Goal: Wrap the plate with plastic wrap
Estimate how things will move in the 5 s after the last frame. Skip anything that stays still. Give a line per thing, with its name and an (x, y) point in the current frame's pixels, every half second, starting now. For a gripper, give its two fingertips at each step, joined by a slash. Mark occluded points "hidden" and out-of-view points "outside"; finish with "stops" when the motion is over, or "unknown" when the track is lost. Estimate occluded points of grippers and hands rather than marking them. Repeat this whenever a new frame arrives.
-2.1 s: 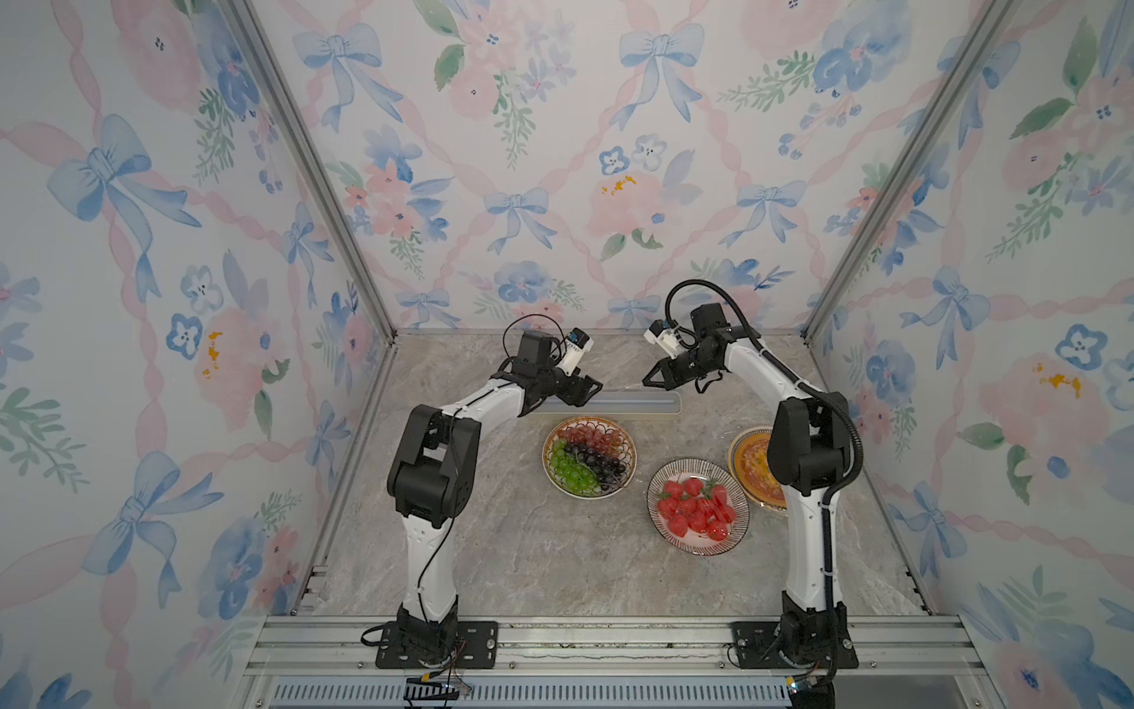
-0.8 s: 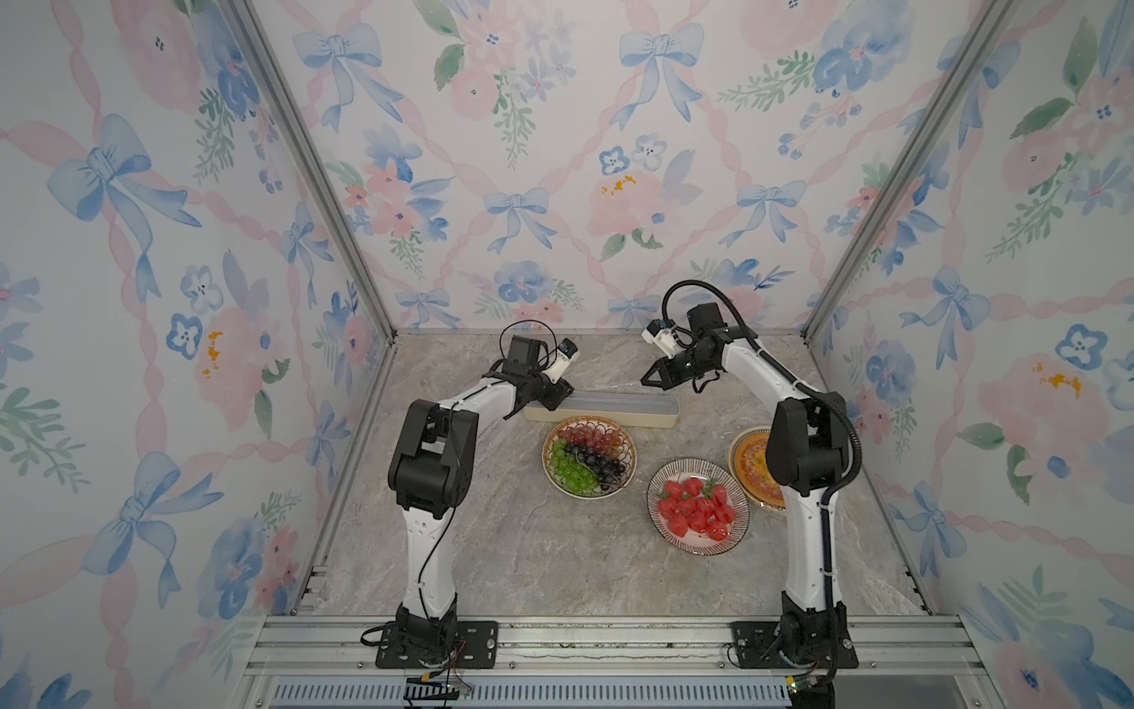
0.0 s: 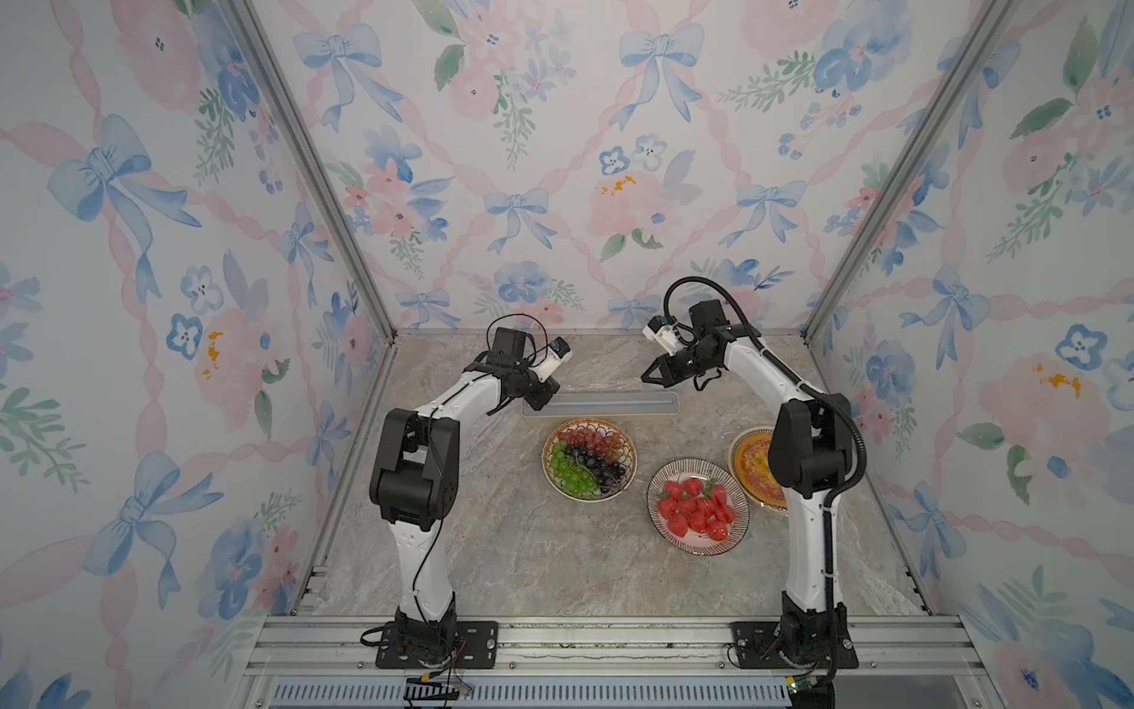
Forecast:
plastic wrap dispenser box: (602, 404) (604, 390) (599, 360) (599, 353) (611, 363) (624, 373) (622, 378) (616, 383) (613, 392) (613, 403) (611, 404)
clear plastic wrap sheet: (601, 392) (601, 372) (599, 342) (597, 331) (604, 341) (610, 350) (615, 355) (616, 359) (615, 370) (614, 385) (612, 400)
robot's left gripper: (557, 386)/(558, 387) (557, 358)/(558, 360) (552, 320)/(553, 321) (550, 303)/(551, 304) (548, 294)/(550, 296) (545, 307)/(560, 323) (550, 344)/(571, 373) (552, 351)/(567, 367) (545, 361)/(560, 368) stops
robot's right gripper: (643, 378)/(644, 377) (647, 354)/(647, 353) (648, 326)/(648, 326) (651, 307)/(651, 307) (651, 305)/(651, 304) (652, 306)/(653, 306) (651, 310)/(652, 310) (650, 316)/(651, 316) (651, 333)/(652, 333) (656, 373)/(657, 373) (654, 422)/(655, 422)

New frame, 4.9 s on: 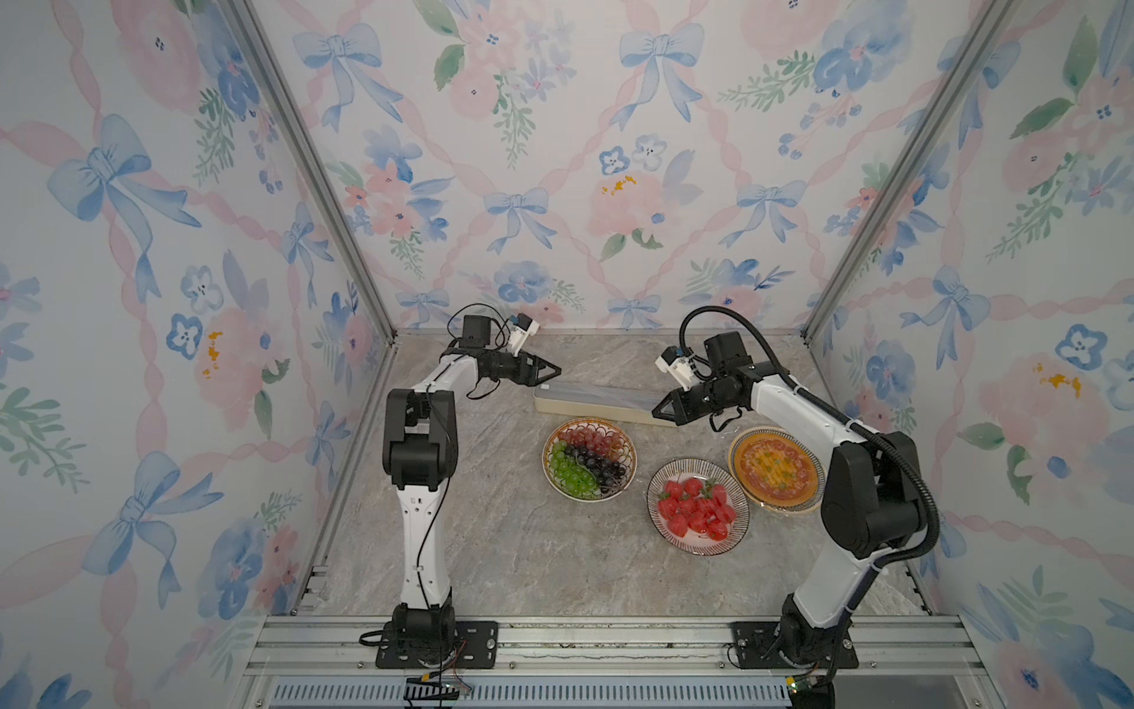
robot's left gripper: (547, 365)/(561, 371) (564, 371)/(578, 377) (575, 377)/(587, 384) (550, 344)/(565, 359) (565, 362)/(576, 387) (568, 375)/(575, 399) (579, 390)/(580, 394) (581, 385)/(582, 386) (574, 355)/(577, 367) (588, 376)/(592, 397) (592, 375)/(595, 388)
robot's right gripper: (653, 414)/(653, 414) (656, 431)/(657, 431) (658, 433)/(659, 433) (660, 430)/(661, 429) (661, 426)/(662, 426) (661, 426)/(662, 426) (661, 426)/(662, 426) (670, 400)/(671, 400) (673, 387)/(674, 387) stops

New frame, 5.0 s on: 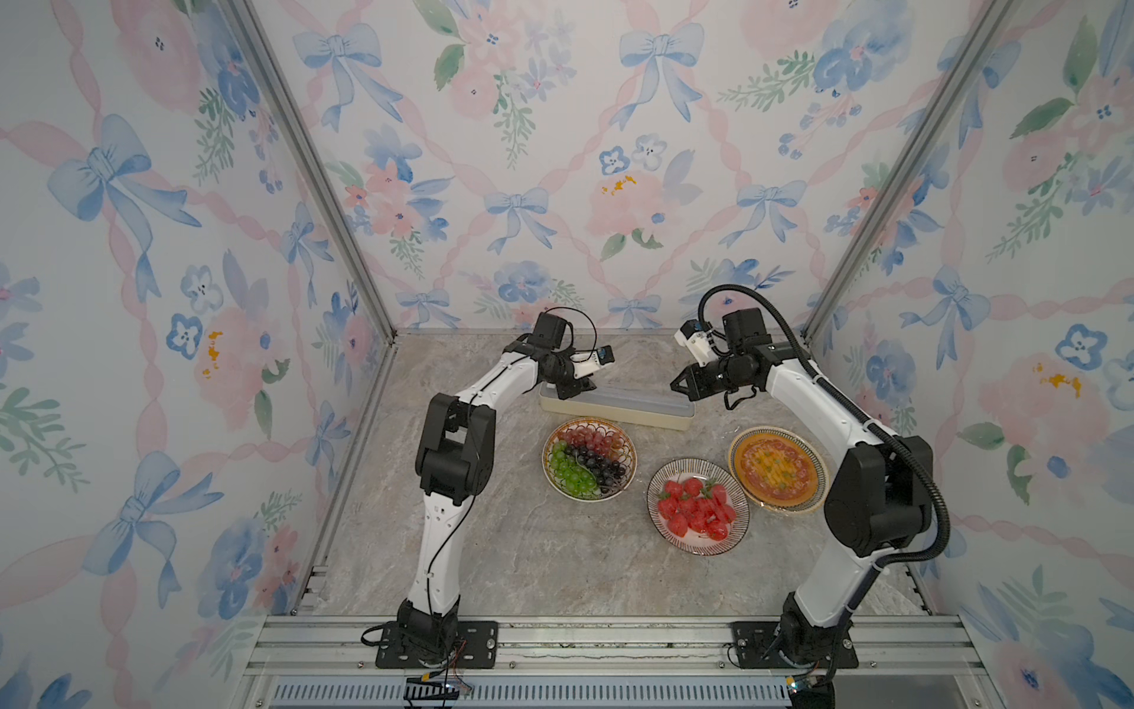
plastic wrap dispenser box: (617, 406) (616, 401) (615, 397) (615, 393) (615, 390) (613, 386) (610, 383) (607, 386) (605, 388) (606, 392) (609, 398)
clear plastic wrap sheet: (622, 392) (622, 380) (622, 368) (622, 360) (623, 353) (624, 346) stops
robot's left gripper: (592, 375)/(595, 388) (593, 378)/(594, 380) (591, 355)/(591, 357) (590, 348)/(591, 350) (591, 337)/(591, 339) (591, 331)/(592, 333) (590, 318)/(590, 320) stops
robot's right gripper: (673, 386)/(674, 386) (673, 378)/(674, 378) (675, 349)/(675, 349) (678, 331)/(678, 331) (682, 321)/(682, 321) (684, 313)/(685, 313) (686, 305)/(686, 305) (685, 300)/(685, 300) stops

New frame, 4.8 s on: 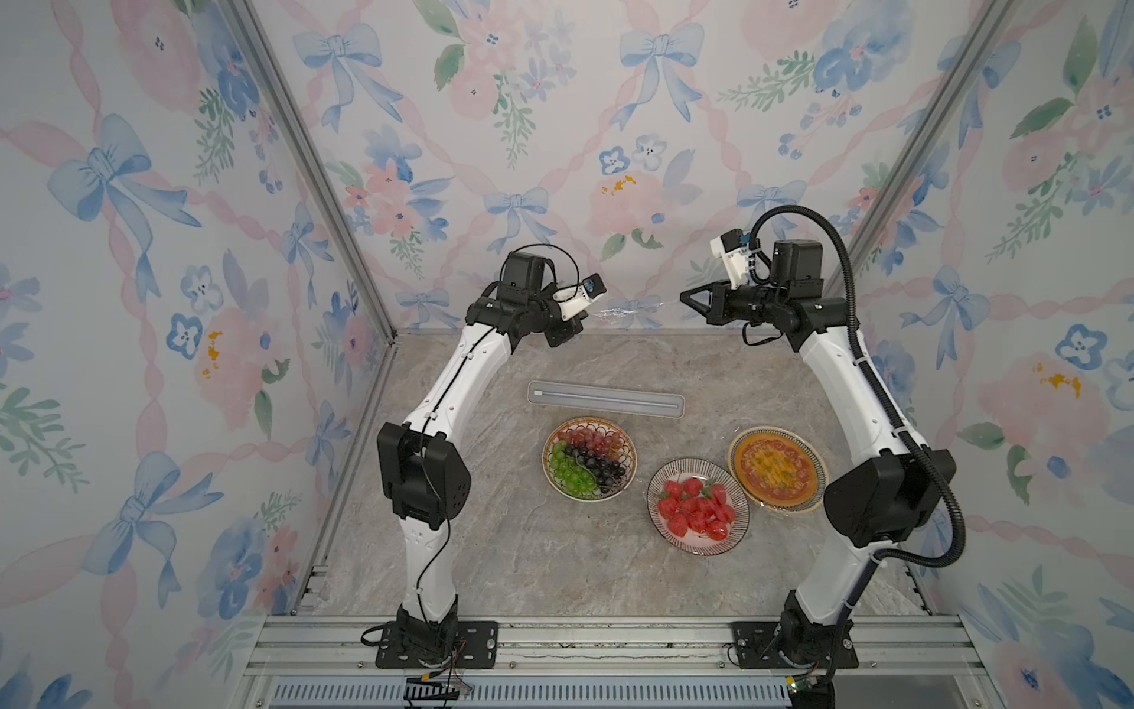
clear plastic wrap sheet: (622, 342) (620, 339) (618, 336) (615, 332) (613, 329) (612, 327) (612, 325) (610, 327) (605, 346) (600, 391) (597, 432)
robot's left gripper: (585, 313)/(586, 315) (585, 310)/(586, 311) (583, 304)/(584, 305) (580, 298)/(581, 299) (578, 288)/(579, 290) (577, 283)/(577, 284) (573, 277)/(574, 279) (571, 279)/(572, 281) (562, 316)/(563, 318) (571, 411)/(572, 413) (566, 479)/(567, 481)
robot's right gripper: (682, 296)/(683, 295) (681, 293)/(682, 293) (682, 286)/(683, 285) (683, 278)/(684, 278) (682, 270)/(683, 270) (684, 262)/(685, 262) (681, 257)/(682, 257) (679, 257)/(680, 257) (663, 303)/(663, 303) (661, 384)/(661, 383) (660, 476)/(660, 475)

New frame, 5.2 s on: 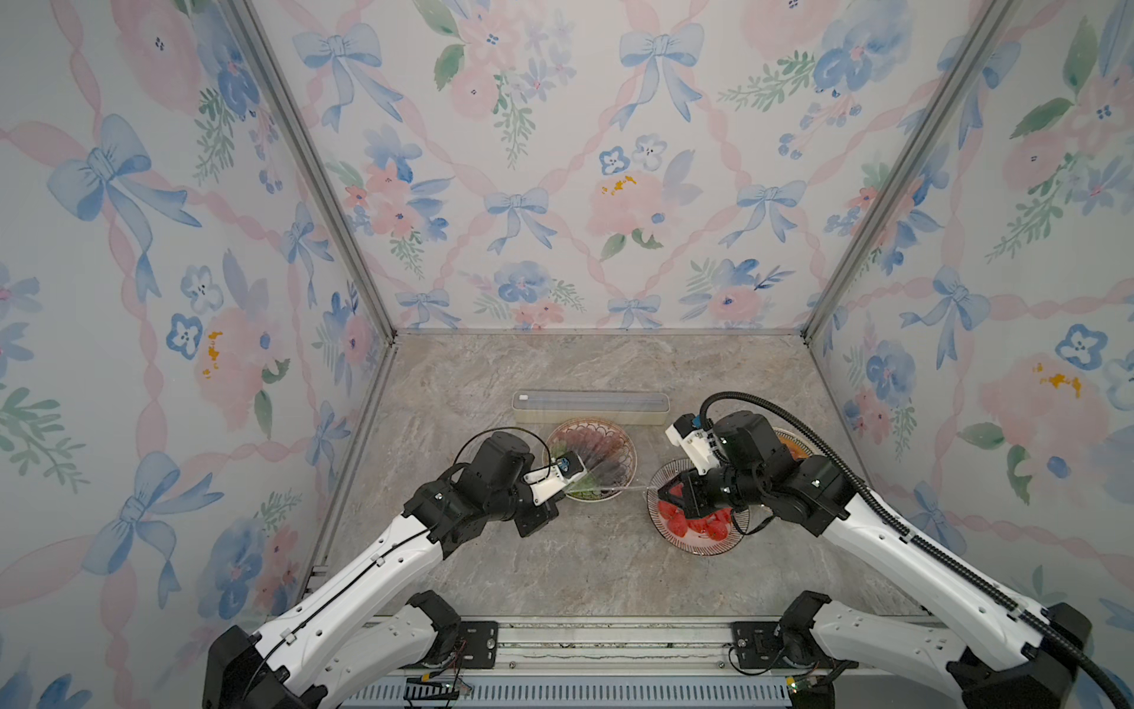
plate of strawberries: (696, 505) (696, 505) (698, 505) (698, 505) (697, 505) (696, 505) (696, 505) (693, 502) (708, 505) (723, 509) (724, 510)
robot's left gripper: (563, 495)/(564, 497) (566, 511)/(567, 512) (562, 524)/(563, 526) (558, 503)/(560, 504) (546, 484)/(557, 494) (530, 458)/(549, 468) (534, 492)/(557, 486) (544, 483)/(564, 474) (546, 481)/(564, 470) (546, 476)/(565, 465) (543, 468)/(562, 458)
robot's right gripper: (659, 495)/(660, 494) (646, 520)/(646, 520) (629, 517)/(630, 518) (625, 505)/(626, 505) (626, 490)/(641, 492) (598, 503)/(638, 512) (584, 493)/(621, 510) (582, 478)/(618, 493) (603, 490)/(641, 504) (628, 495)/(667, 510) (630, 487)/(674, 497)

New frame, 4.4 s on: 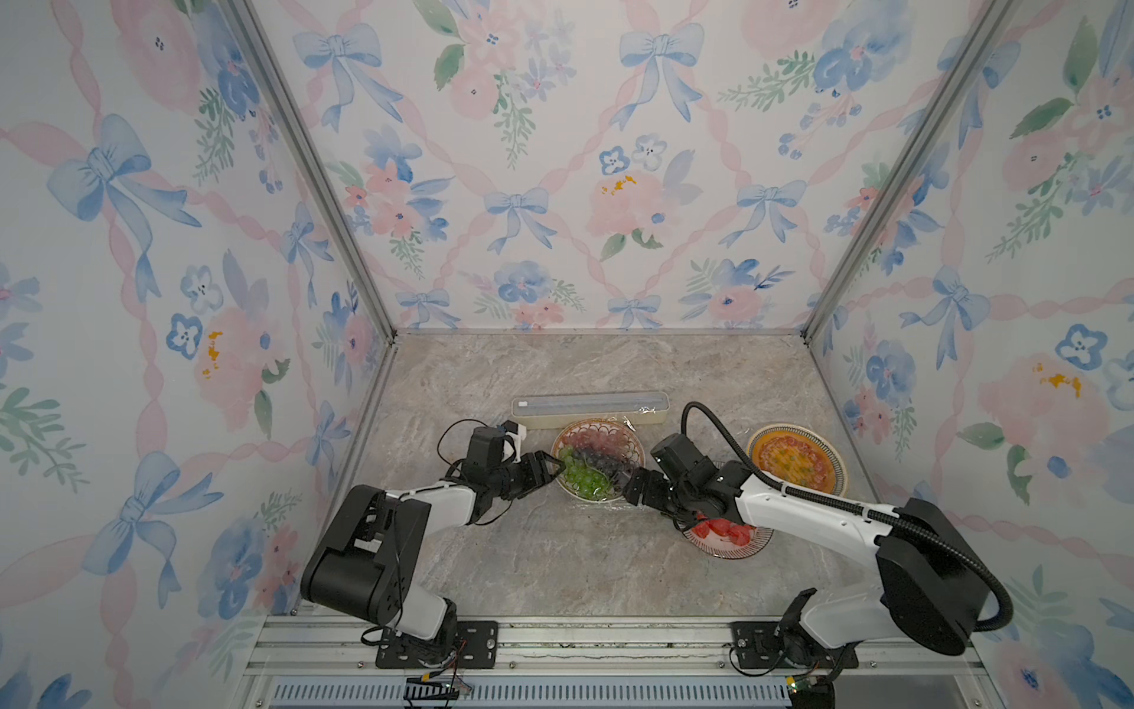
robot's left gripper: (546, 477)/(564, 466) (544, 467)/(563, 457) (542, 474)/(560, 464) (542, 474)/(560, 464) (542, 474)/(560, 464) (542, 475)/(560, 465) (541, 477)/(559, 467) (535, 474)/(555, 465) (562, 519)/(584, 511) (574, 522)/(595, 513) (582, 501)/(602, 492)
robot's right gripper: (626, 492)/(665, 509) (630, 490)/(673, 501) (641, 466)/(683, 474) (626, 468)/(666, 474) (626, 480)/(653, 486) (644, 497)/(655, 499) (646, 493)/(660, 496) (648, 469)/(690, 479) (614, 481)/(648, 499) (604, 467)/(634, 488) (622, 471)/(653, 492)

